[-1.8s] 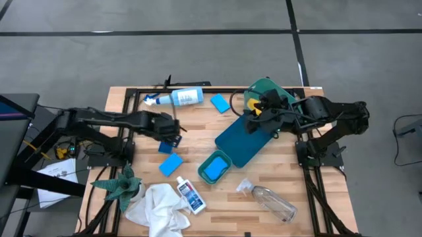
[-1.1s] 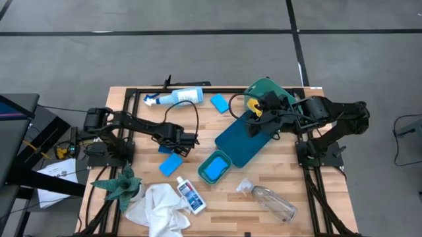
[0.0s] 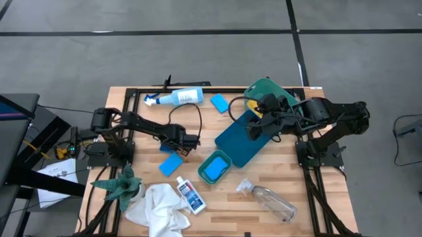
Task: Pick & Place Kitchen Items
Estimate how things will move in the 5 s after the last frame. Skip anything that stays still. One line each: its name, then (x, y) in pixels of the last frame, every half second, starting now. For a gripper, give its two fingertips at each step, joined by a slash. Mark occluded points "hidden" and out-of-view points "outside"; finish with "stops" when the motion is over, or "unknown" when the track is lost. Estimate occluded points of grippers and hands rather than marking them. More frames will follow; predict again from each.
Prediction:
blue sponge: (167, 143) (174, 130) (180, 118) (183, 110) stops
robot's left gripper: (173, 143)/(173, 143) (193, 134)/(194, 134) (190, 121)/(190, 121) (174, 113)/(174, 113) stops
robot's right gripper: (245, 116)/(254, 109) (246, 118)/(254, 110) (237, 115)/(246, 109) (211, 116)/(215, 111) (190, 117)/(194, 113) (191, 111)/(194, 108) (187, 113)/(191, 110) (185, 113)/(188, 110) (188, 116)/(190, 113) stops

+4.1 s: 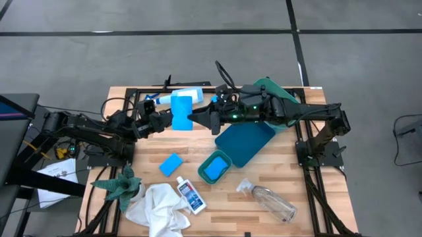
blue sponge: (182, 113) (183, 112) (184, 112) (195, 121) (213, 141) (218, 155) (215, 164) (211, 171) (212, 169) (214, 166) (215, 166)
robot's left gripper: (175, 114)/(175, 114) (175, 113)/(175, 113) (175, 114)/(175, 114) (178, 109)/(174, 112) (174, 101)/(171, 104) (177, 104)/(173, 105) stops
robot's right gripper: (188, 117)/(190, 113) (189, 116)/(190, 114) (190, 113)/(190, 113) (203, 116)/(203, 116) (222, 142)/(222, 142) (235, 165)/(235, 165) (224, 182)/(224, 182) (214, 176)/(214, 176) (215, 175)/(215, 175) (217, 170)/(217, 170) (218, 169)/(218, 169)

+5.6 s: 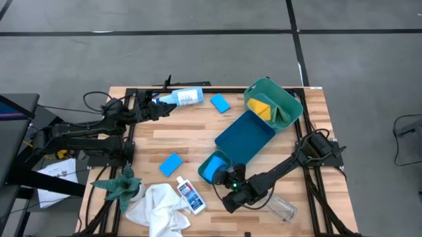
robot's left gripper: (177, 105)/(174, 105) (177, 106)/(174, 106) (177, 106)/(174, 106) (177, 107)/(174, 107) (177, 107)/(174, 107) (177, 108)/(174, 109) (177, 114)/(174, 115) (182, 121)/(180, 124) (183, 135)/(184, 137) (163, 152)/(166, 155) (163, 154)/(166, 158)
robot's right gripper: (216, 172)/(216, 172) (217, 173)/(217, 173) (214, 172)/(215, 172) (213, 172)/(216, 172) (213, 176)/(216, 178) (212, 173)/(214, 174) (230, 159)/(233, 157) (249, 137)/(252, 132) (275, 125)/(278, 119) (287, 131)/(288, 125) (285, 134)/(286, 128)

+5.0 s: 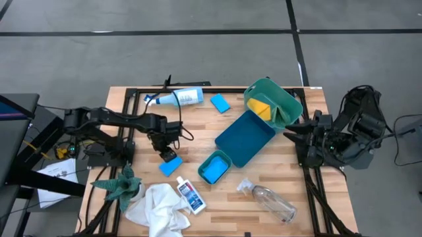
blue sponge: (171, 165) (171, 165) (171, 166) (173, 166) (177, 165) (181, 163) (188, 155) (198, 161) (209, 166) (215, 169) (214, 169)
robot's left gripper: (163, 154)/(166, 158) (163, 156)/(167, 161) (164, 158)/(167, 163) (166, 159)/(168, 161) (174, 160)/(174, 160) (178, 159)/(178, 159) (184, 151)/(184, 151) (200, 153)/(200, 153) (210, 162)/(210, 162) stops

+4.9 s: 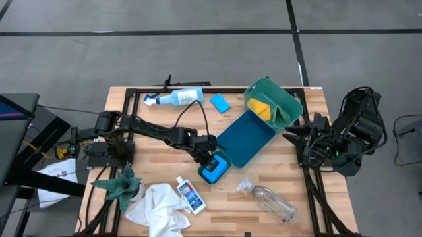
robot's left gripper: (210, 164)/(210, 164) (210, 164)/(210, 164) (211, 166)/(211, 166) (210, 166)/(210, 166) (210, 166)/(210, 166) (210, 165)/(211, 166) (209, 164)/(212, 166) (216, 162)/(218, 165) (207, 115)/(209, 117) (189, 103)/(191, 105) (173, 115)/(176, 113)
robot's right gripper: (283, 135)/(285, 129) (283, 134)/(285, 129) (284, 134)/(286, 129) (284, 134)/(286, 129) (284, 134)/(286, 129) (284, 134)/(286, 129) (284, 134)/(286, 129) (284, 133)/(286, 128) (285, 126)/(287, 122) (281, 119)/(284, 116) (280, 116)/(284, 113)

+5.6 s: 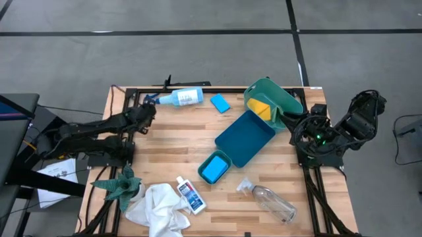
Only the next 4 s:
blue spray bottle: (179, 97) (179, 97) (179, 97) (179, 97) (180, 98) (180, 98) (185, 100) (188, 104) (187, 106)
robot's left gripper: (153, 113)/(154, 107) (150, 110)/(149, 103) (148, 110)/(148, 103) (150, 108)/(149, 102) (150, 107)/(149, 101) (150, 103)/(149, 102) (155, 100)/(155, 100) (155, 92)/(155, 91) (160, 90)/(160, 90)

